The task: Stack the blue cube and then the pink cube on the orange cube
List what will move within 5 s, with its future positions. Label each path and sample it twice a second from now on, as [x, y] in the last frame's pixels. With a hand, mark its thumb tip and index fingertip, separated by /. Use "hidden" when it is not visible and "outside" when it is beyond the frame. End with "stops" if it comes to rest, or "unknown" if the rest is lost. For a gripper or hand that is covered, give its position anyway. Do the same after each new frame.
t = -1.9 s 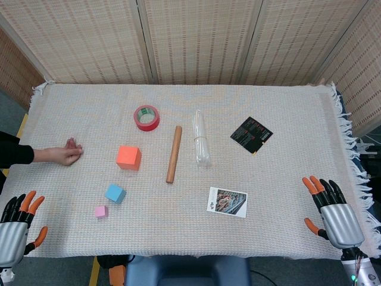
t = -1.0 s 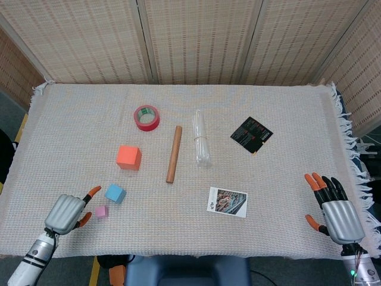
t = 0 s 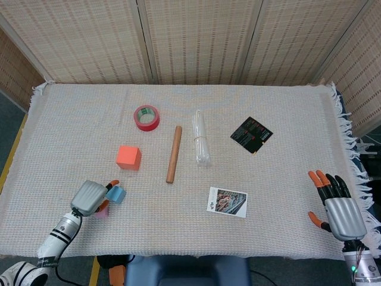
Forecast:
blue cube: [115, 194] [119, 192] [112, 184] [115, 165] [125, 157] [133, 154] [128, 153] stops
left robot hand: [108, 201]/[118, 182] [113, 198]/[120, 181] [106, 191]/[112, 173] [110, 173]/[115, 154] [120, 164]/[125, 145] [128, 161]/[134, 142] [124, 160]/[129, 141] [123, 160]/[127, 140] [123, 162]/[129, 140] [117, 185]/[125, 160] [108, 214]/[116, 189]

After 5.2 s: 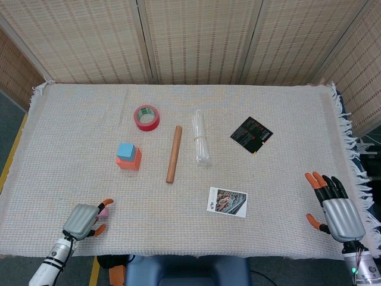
pink cube: [102, 212] [102, 212] [99, 211] [96, 197] [105, 165] [113, 152] [118, 148] [122, 147] stops
left robot hand: [105, 226]/[113, 201] [100, 221]/[105, 202] [99, 217]/[101, 203] [95, 204]/[98, 190] [103, 171]/[108, 157] [111, 158]/[115, 144] [116, 155]/[121, 141] [120, 153]/[125, 139] [123, 153]/[127, 139] [121, 153]/[128, 137] [121, 154]/[131, 134]
right robot hand: [307, 214]/[306, 173] [309, 215]/[307, 174] [308, 216]/[306, 175] [308, 216]/[306, 174] [310, 214]/[309, 173] [311, 204]/[316, 163] stops

